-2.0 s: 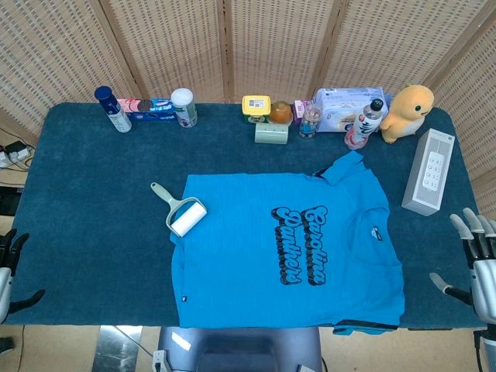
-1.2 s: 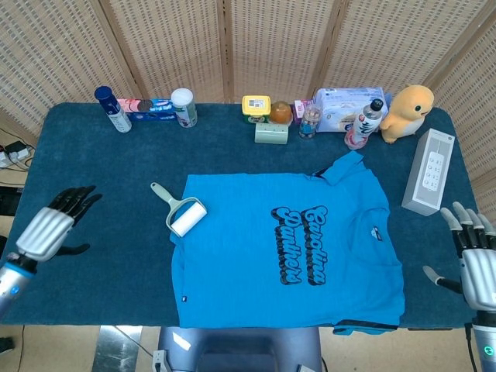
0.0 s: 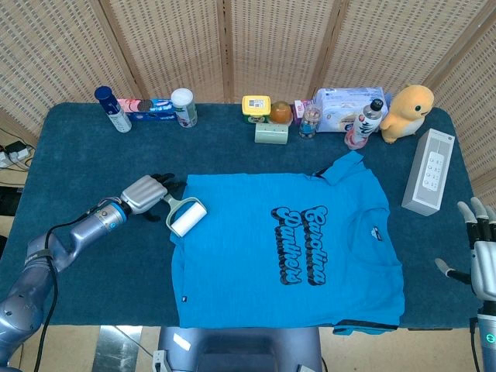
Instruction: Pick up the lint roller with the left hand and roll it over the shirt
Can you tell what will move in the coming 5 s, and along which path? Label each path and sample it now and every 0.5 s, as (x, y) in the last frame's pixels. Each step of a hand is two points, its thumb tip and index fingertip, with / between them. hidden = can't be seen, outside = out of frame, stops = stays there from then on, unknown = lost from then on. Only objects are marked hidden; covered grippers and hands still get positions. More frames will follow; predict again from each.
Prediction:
pale green lint roller: (181, 211) (174, 214) (183, 211) (184, 209) (183, 206) (180, 198) (181, 196) (184, 193) (200, 208) (202, 219) (200, 224)
left robot hand: (160, 219)/(184, 183) (162, 216)/(179, 191) (168, 212)/(177, 195) (172, 210)/(181, 195) (174, 209)/(183, 194) (170, 206)/(178, 190) (170, 205)/(178, 190) (175, 208)/(181, 188) (192, 220)/(197, 201) (196, 230)/(201, 210) (196, 234)/(200, 214)

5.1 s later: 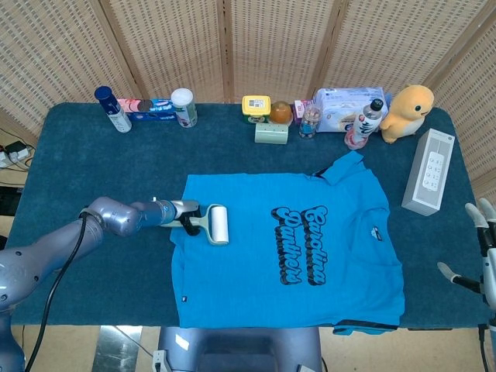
pale green lint roller: (200, 224) (213, 226) (226, 228) (242, 225) (267, 225) (274, 232) (258, 232) (240, 228) (219, 224) (204, 218) (196, 217)
left robot hand: (195, 234)/(200, 215) (208, 236)/(212, 218) (222, 237)/(226, 219) (237, 235)/(241, 217) (262, 235)/(266, 217) (269, 243)/(275, 222) (248, 242)/(253, 222) (228, 237)/(233, 219) (208, 232)/(212, 214) (194, 228)/(198, 209) (187, 227)/(191, 208)
right robot hand: (438, 263)/(467, 205) (440, 263)/(470, 205) (443, 263)/(474, 204) (445, 263)/(477, 204) (446, 262)/(478, 203) (451, 260)/(485, 201) (450, 261)/(483, 202) (448, 261)/(481, 202) (446, 263)/(477, 203) (442, 264)/(472, 204) (441, 265)/(470, 205)

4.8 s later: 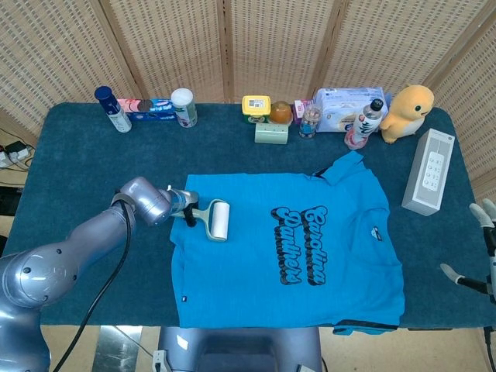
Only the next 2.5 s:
pale green lint roller: (201, 217) (188, 218) (216, 219) (237, 219) (233, 219) (223, 222)
left robot hand: (192, 226)/(196, 208) (178, 227)/(183, 208) (207, 229)/(212, 210) (228, 229)/(232, 210) (223, 229)/(229, 209) (206, 219)/(220, 188)

